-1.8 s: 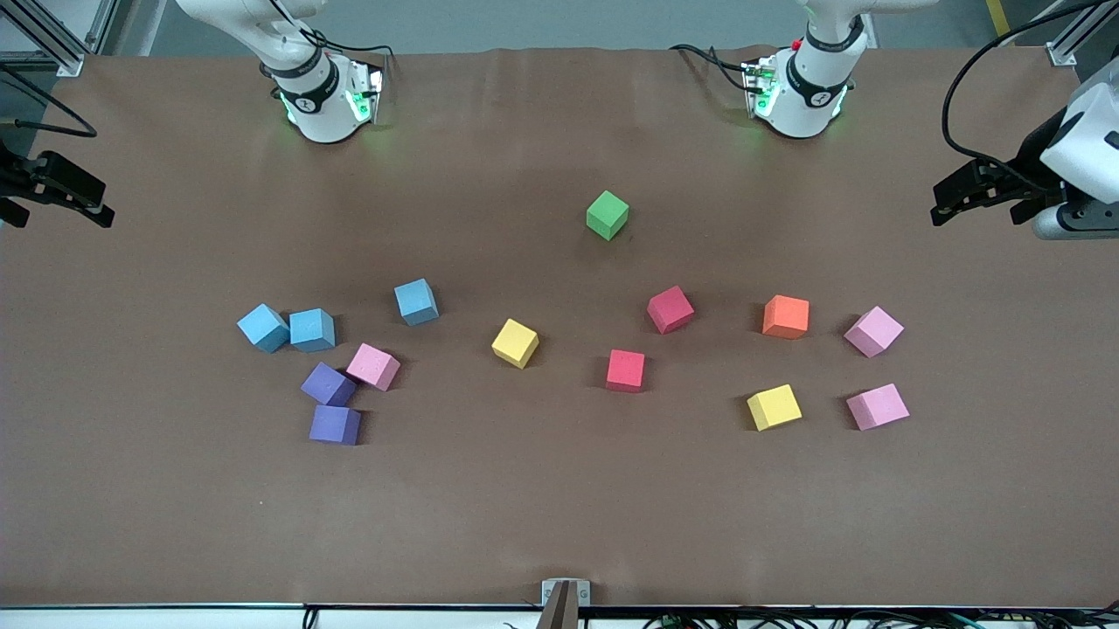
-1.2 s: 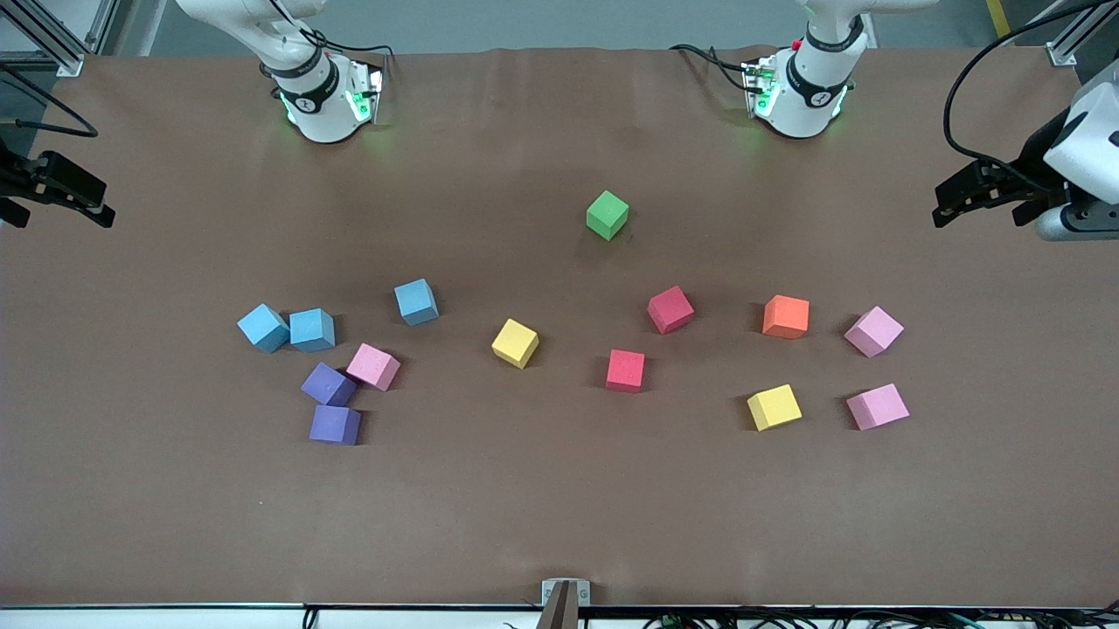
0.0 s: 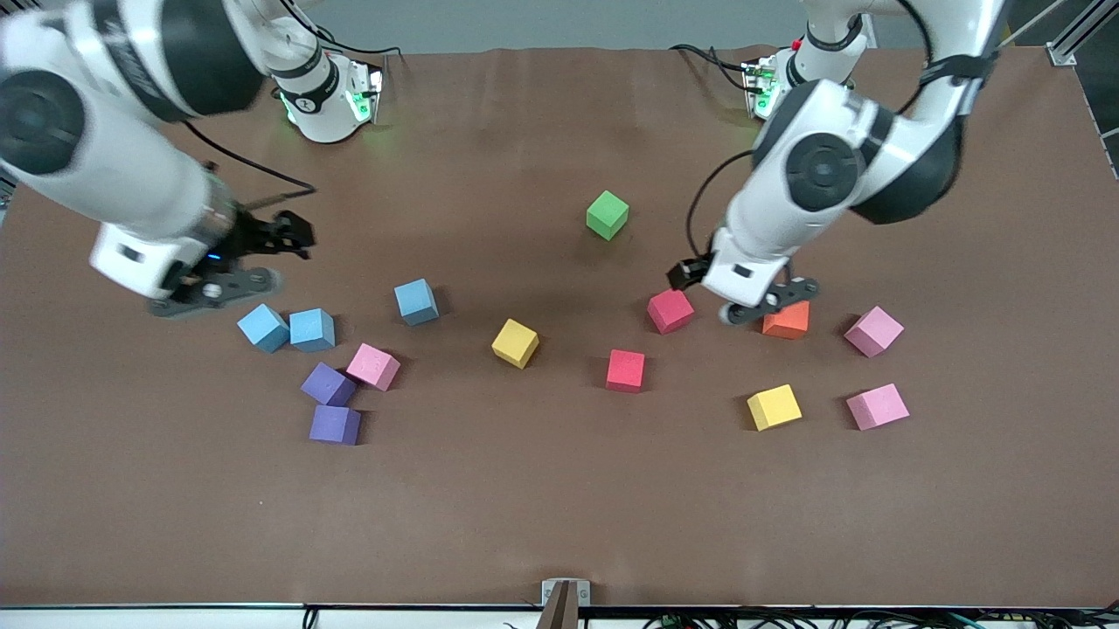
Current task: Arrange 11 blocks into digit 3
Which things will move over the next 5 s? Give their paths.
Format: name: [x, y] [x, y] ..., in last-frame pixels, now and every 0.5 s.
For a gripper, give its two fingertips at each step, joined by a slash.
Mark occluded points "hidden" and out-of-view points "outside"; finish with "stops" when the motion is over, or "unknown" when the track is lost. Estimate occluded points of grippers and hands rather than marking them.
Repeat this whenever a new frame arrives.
green block: [607, 215] [607, 215] [607, 215] [607, 215] [599, 216] [586, 218] [574, 220] [570, 219] stops
robot's left gripper: [681, 285]/[733, 267] [628, 251]/[664, 218] [596, 228]/[620, 193] [596, 218]/[620, 186] [596, 223]/[618, 190] [586, 225]/[604, 208] [554, 222]/[578, 210] stops
robot's right gripper: [238, 271]/[304, 253] [327, 310]/[380, 290] [361, 314]/[408, 295] [379, 305]/[423, 287] [389, 300]/[432, 281] [390, 306]/[432, 288] [391, 303]/[430, 286] [401, 301]/[424, 291] [406, 308]/[424, 291] [418, 307]/[426, 285] [420, 307]/[423, 284]

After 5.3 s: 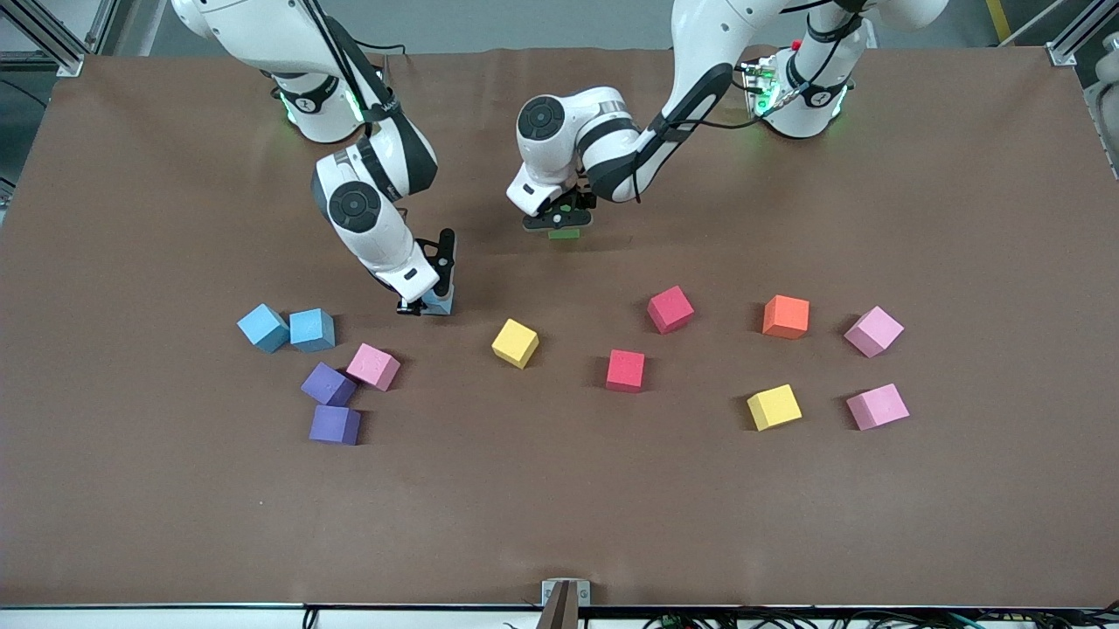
light blue block: [437, 297] [443, 291] [462, 276] [488, 254] [502, 238] [511, 229] [520, 223] [527, 220] stops
red block: [670, 309] [670, 309] [670, 309] hidden [670, 309] [670, 309] [663, 305] [641, 284] [613, 247] [610, 227] [606, 225]
robot's left gripper: [546, 216]/[579, 213] [538, 219]/[581, 213] [583, 282]/[630, 274] [647, 337]/[694, 327] [664, 328]/[707, 311] [663, 321]/[702, 299] [661, 312]/[681, 294] [637, 293]/[649, 270] [612, 257]/[615, 231] [610, 240]/[609, 215] [606, 235]/[603, 210]
robot's right gripper: [420, 307]/[423, 283] [427, 302]/[429, 279] [447, 288]/[449, 265] [476, 263]/[478, 240] [489, 249]/[491, 227] [504, 233]/[505, 212] [511, 231]/[512, 210] [517, 229]/[517, 208] stops

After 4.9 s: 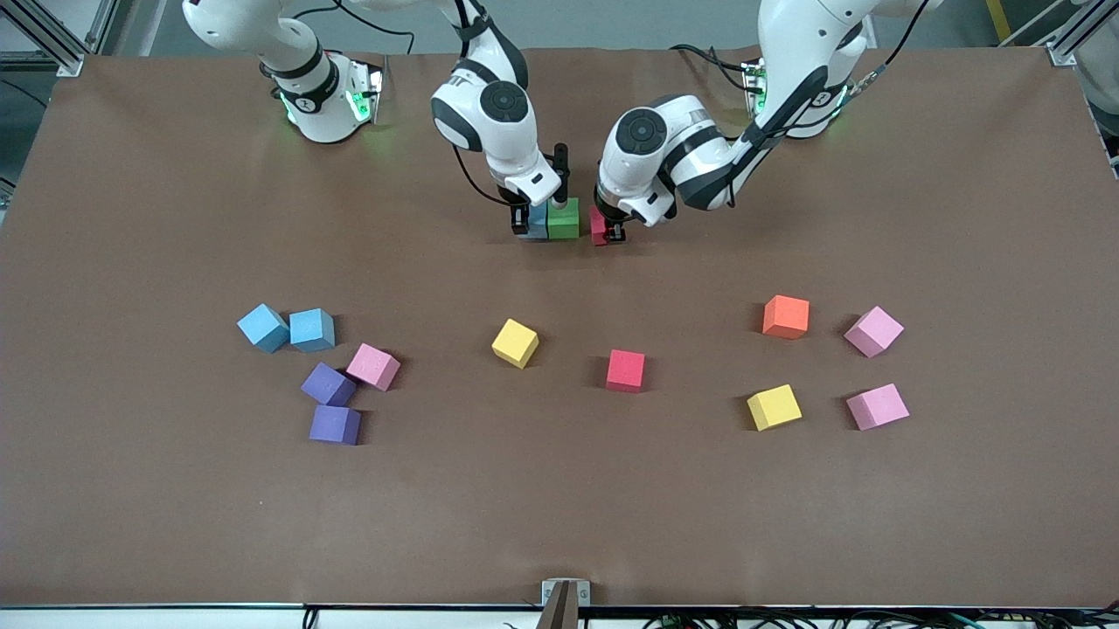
robot's left gripper: [608, 237]/[605, 212] [601, 230]/[599, 205] [597, 229]/[595, 204] [595, 229]/[593, 204] [595, 229]/[593, 205] [595, 229]/[594, 205] [595, 230]/[593, 207] [595, 234]/[594, 210] [595, 237]/[593, 206] [600, 240]/[598, 200] [610, 229]/[608, 187]
robot's right gripper: [522, 230]/[523, 209] [524, 241]/[525, 204] [518, 234]/[520, 195] [458, 266]/[474, 223] [372, 328]/[402, 286] [349, 379]/[378, 339] [355, 390]/[381, 349] [359, 391]/[384, 351] [369, 385]/[384, 361] [406, 361]/[421, 338] [447, 313]/[469, 297]

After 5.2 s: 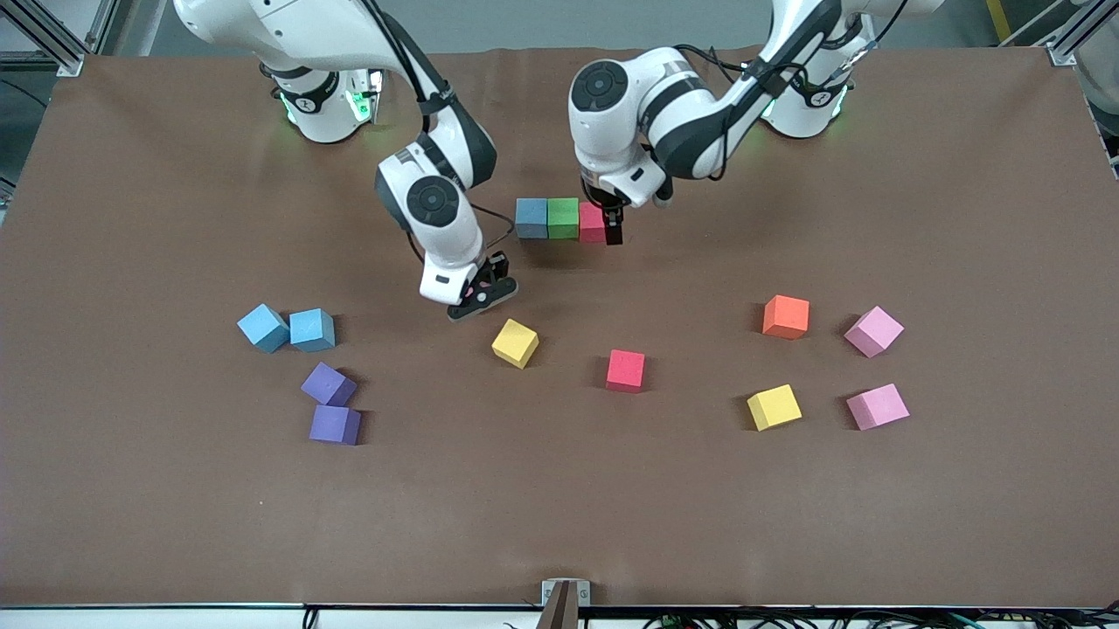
robot's left gripper: [614, 240]/[611, 197] [636, 284]/[639, 237] [664, 322]/[682, 277] [708, 382]/[729, 337] [782, 424]/[812, 384] [769, 440]/[799, 400] [688, 425]/[708, 379] [653, 409]/[670, 362] [658, 396]/[676, 348] [655, 396]/[663, 346] [633, 400]/[638, 351]
robot's right gripper: [466, 299]/[490, 287] [500, 279]/[526, 272] [516, 262]/[541, 258] [517, 258]/[542, 255] [519, 255]/[544, 252] [520, 254]/[545, 251] [519, 253]/[544, 250] [501, 260]/[542, 259] [471, 292]/[518, 292] [386, 350]/[435, 343] [323, 400]/[373, 393]

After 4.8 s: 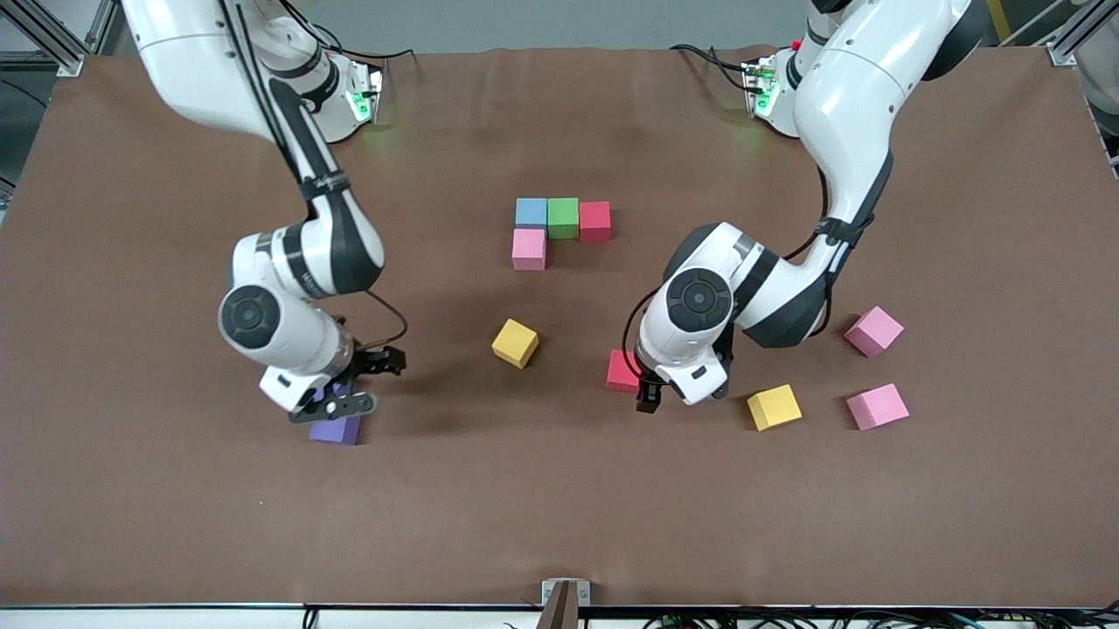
purple block: [334, 425] [334, 425] [334, 425] [334, 425] [334, 425] [334, 425] [355, 409] [383, 387] [415, 363] [466, 326] [516, 288]
robot's left gripper: [642, 398]/[648, 349] [631, 399]/[634, 351] stops
robot's right gripper: [344, 381]/[393, 372] [306, 414]/[355, 408] [295, 422]/[343, 415] [302, 423]/[350, 417] [305, 429]/[354, 427] [306, 430]/[354, 427] [317, 434]/[348, 431] [339, 416]/[369, 412] [400, 364]/[432, 357] [464, 309]/[492, 304] [496, 292]/[524, 288]

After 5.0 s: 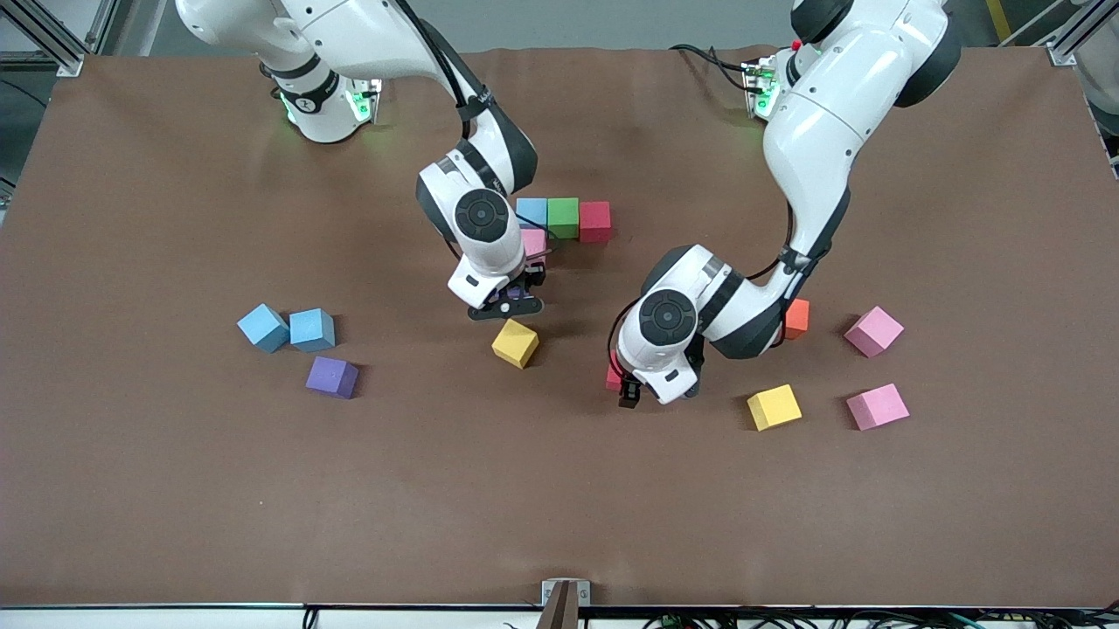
robot's right gripper: [496, 292]/[524, 288] [507, 292]/[535, 289] [509, 291]/[537, 288] [511, 289]/[539, 286] [505, 287]/[543, 285] [489, 298]/[537, 298] [482, 326]/[528, 341] [487, 339]/[530, 357] [494, 342]/[533, 358] [504, 343]/[529, 352] [508, 342]/[533, 344]

